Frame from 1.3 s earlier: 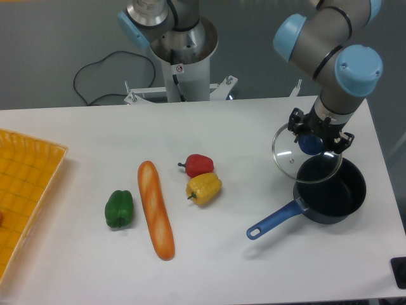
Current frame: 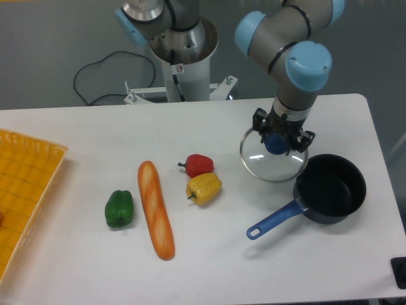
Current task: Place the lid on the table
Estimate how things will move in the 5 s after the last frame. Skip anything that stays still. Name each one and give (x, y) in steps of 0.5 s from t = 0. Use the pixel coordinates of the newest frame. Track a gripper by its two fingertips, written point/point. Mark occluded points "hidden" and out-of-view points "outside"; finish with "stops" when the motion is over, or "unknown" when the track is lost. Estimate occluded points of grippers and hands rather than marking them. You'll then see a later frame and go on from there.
glass lid with blue knob: (274, 153) (259, 154) (247, 157) (245, 162) (246, 166) (248, 170) (249, 173) stops
gripper: (279, 150)/(269, 145) (263, 147)/(254, 142) (251, 155)/(241, 149) (251, 159)/(242, 154) (254, 164)/(245, 159) (255, 167)/(246, 162) (255, 168)/(246, 163) (255, 170)/(246, 164) (256, 170)/(245, 164) (257, 171)/(245, 164) (260, 172)/(243, 162)

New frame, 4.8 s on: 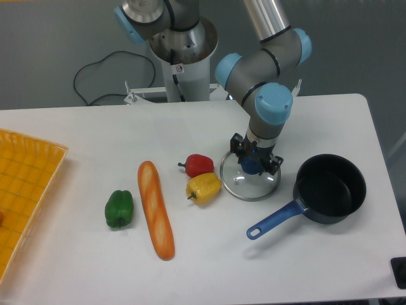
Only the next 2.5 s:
gripper: (258, 172)/(244, 163) (262, 173)/(242, 161) (264, 174)/(240, 160) (269, 175)/(242, 160) (279, 169)/(250, 154) (296, 174)/(266, 154)

